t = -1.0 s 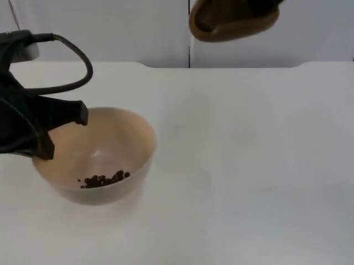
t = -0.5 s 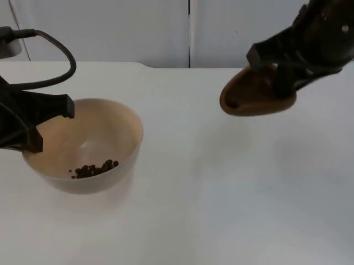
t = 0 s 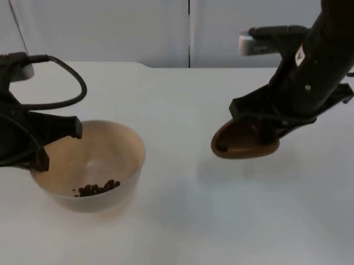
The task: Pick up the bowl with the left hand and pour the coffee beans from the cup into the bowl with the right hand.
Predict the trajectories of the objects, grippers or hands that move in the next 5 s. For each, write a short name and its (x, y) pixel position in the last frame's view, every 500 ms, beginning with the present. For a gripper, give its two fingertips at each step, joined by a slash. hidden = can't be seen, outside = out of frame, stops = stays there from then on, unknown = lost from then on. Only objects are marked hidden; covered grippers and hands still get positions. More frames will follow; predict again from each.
beige bowl: (88, 166) (93, 174) (94, 178) stops
brown wooden cup: (245, 137) (237, 163) (232, 175) stops
robot's left gripper: (42, 166)/(43, 165) (50, 175)/(51, 175) (52, 181)/(53, 181) (53, 181)/(54, 180) (32, 190)/(70, 184) (26, 167)/(72, 158) outside/(47, 67) outside outside stops
robot's right gripper: (264, 137)/(269, 136) (255, 164)/(261, 163) (252, 175)/(257, 175) (248, 175)/(259, 174) (239, 175)/(267, 174) (235, 148)/(267, 148) (251, 50)/(286, 49) outside outside outside outside

